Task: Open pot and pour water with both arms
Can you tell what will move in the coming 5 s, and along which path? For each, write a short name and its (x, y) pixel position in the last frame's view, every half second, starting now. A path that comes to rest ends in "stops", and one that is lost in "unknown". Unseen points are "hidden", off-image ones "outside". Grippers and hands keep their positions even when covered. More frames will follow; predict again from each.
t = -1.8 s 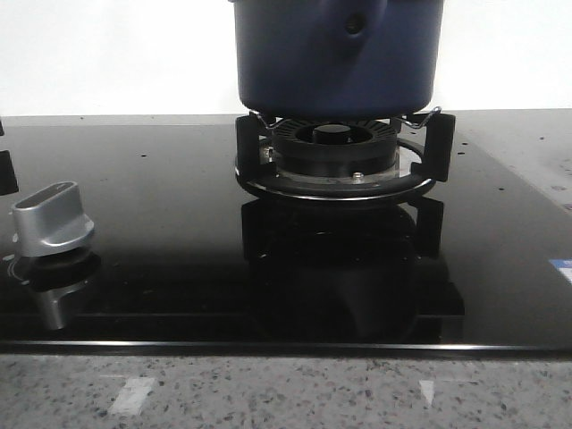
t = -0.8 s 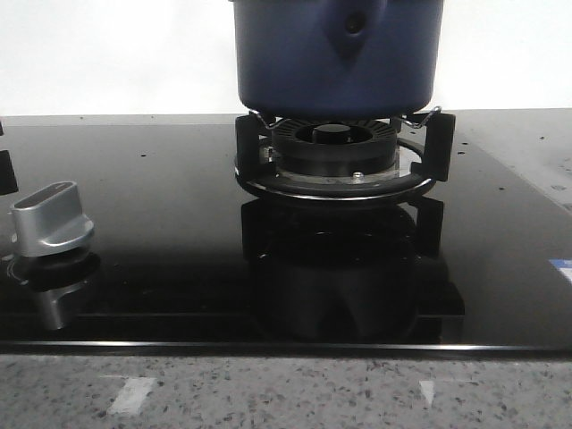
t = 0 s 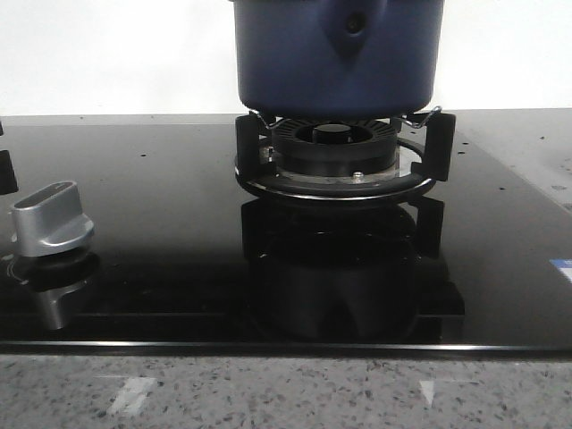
dark blue pot with handle: (339, 52) (340, 52) (342, 52) (352, 52) stops

